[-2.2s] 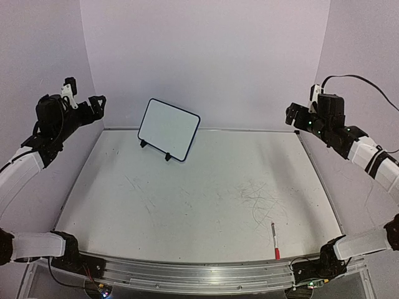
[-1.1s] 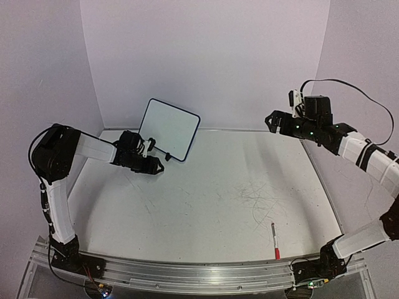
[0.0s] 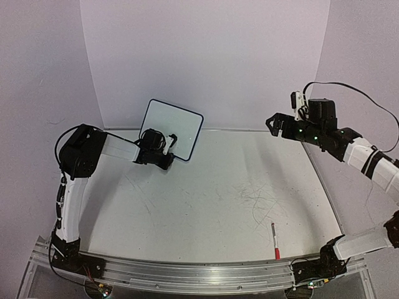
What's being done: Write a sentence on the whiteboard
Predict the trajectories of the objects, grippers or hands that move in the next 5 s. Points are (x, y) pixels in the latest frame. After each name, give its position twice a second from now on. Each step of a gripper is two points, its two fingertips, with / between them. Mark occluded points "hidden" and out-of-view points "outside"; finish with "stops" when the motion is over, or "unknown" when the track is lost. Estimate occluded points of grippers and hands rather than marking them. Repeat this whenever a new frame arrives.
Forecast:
blue-framed whiteboard: (171, 130) (183, 136) (190, 142) (191, 143) (191, 143) (191, 143) (191, 143) (192, 152) (193, 161) (196, 165) (196, 164)
left gripper: (173, 158)/(170, 156) (189, 167)/(185, 165) (199, 173)/(196, 171) (180, 162)/(175, 158) (155, 152)/(151, 146) (149, 157)/(144, 151) (143, 154)/(139, 149) (143, 152)/(139, 147) (146, 151)/(142, 147) (151, 151)/(148, 147) (154, 148)/(152, 145)
right gripper: (266, 123)/(267, 120) (257, 132)/(259, 128) (238, 149)/(239, 145) (206, 166)/(208, 159) (187, 174)/(191, 167) (186, 175)/(193, 170) (190, 173)/(194, 171) (199, 182)/(203, 179) (209, 189)/(213, 186) (216, 193)/(219, 188) (231, 201)/(234, 193)

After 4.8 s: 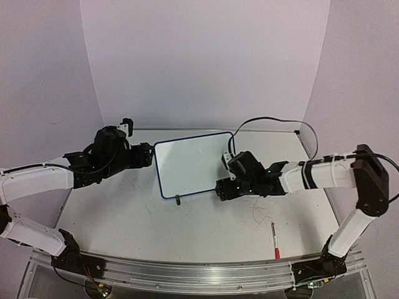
whiteboard marker: (274, 238) (274, 238) (274, 238) (271, 228) (253, 176) (234, 144) (223, 140) (216, 144) (212, 148) (212, 151) (212, 152)
red marker cap: (277, 254) (277, 254) (277, 254) (272, 244) (247, 195) (224, 166) (213, 163) (205, 167) (200, 170) stops
left gripper: (154, 149)/(151, 145) (155, 146)/(154, 143) (154, 152)/(153, 149) (160, 159)/(159, 156) (192, 172)/(191, 168) (210, 176)/(210, 172) (212, 174)/(212, 170) (211, 171)/(211, 167) (207, 173)/(207, 169) stops
right gripper: (216, 192)/(219, 185) (261, 218)/(262, 209) (267, 229)/(270, 224) (268, 228)/(272, 226) (251, 177)/(253, 174) (232, 146)/(234, 142) (222, 142)/(224, 139) (216, 147)/(217, 144) (207, 149)/(208, 146) (201, 161)/(203, 158) (200, 165)/(202, 161)

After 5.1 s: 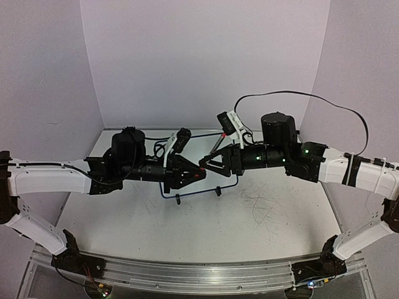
whiteboard marker: (212, 151) (212, 157) (212, 161) (212, 162) (230, 151) (259, 139) (279, 134) (292, 132) (290, 133) (288, 135) (277, 138)
red marker cap: (199, 172) (198, 176) (197, 179) (197, 179) (192, 182) hidden hidden hidden hidden (125, 204) (125, 204)
left gripper: (206, 175)/(205, 171) (204, 179)/(204, 175) (204, 182)/(203, 178) (204, 183)/(203, 179) (198, 186)/(197, 182) (174, 193)/(173, 190) (146, 200)/(144, 198) (128, 205)/(123, 203) (130, 201)/(124, 199) (135, 183)/(130, 179) (131, 163)/(128, 159)
right gripper: (199, 164)/(201, 161) (200, 168)/(202, 165) (200, 171)/(202, 167) (200, 171)/(202, 167) (219, 157)/(221, 154) (249, 142)/(250, 139) (269, 136)/(271, 132) (282, 132)/(284, 129) (280, 134)/(282, 130) (278, 136)/(280, 132) (267, 140)/(268, 136)

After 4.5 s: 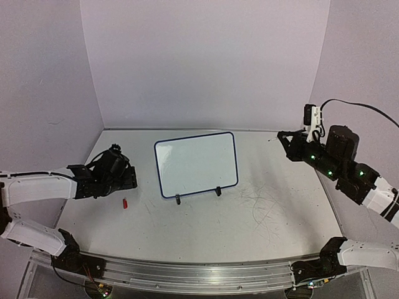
whiteboard marker: (288, 135) (276, 138) (257, 139) (226, 135) (196, 133) (176, 139) (170, 141) (170, 140) (168, 142) stops
left gripper: (135, 181)/(130, 176) (130, 162)/(128, 158) (134, 153)/(132, 150) (146, 159)/(145, 155) (156, 162)/(155, 159) (161, 165)/(161, 162) stops
right gripper: (277, 136)/(279, 132) (266, 140)/(268, 137) (247, 142)/(249, 139) (218, 138)/(220, 135) (188, 137)/(190, 134) (168, 145)/(171, 142) (162, 147)/(165, 144) (161, 145)/(165, 143) (160, 147)/(164, 144) stops

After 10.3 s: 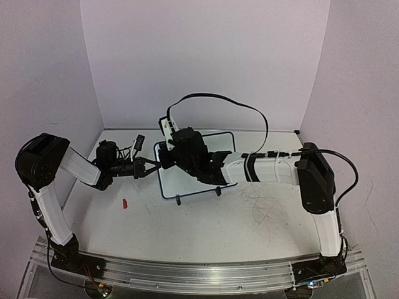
whiteboard marker: (166, 144) (166, 144) (166, 144) (166, 147) (167, 152) (167, 152) (171, 144) (173, 140) (170, 144) stops

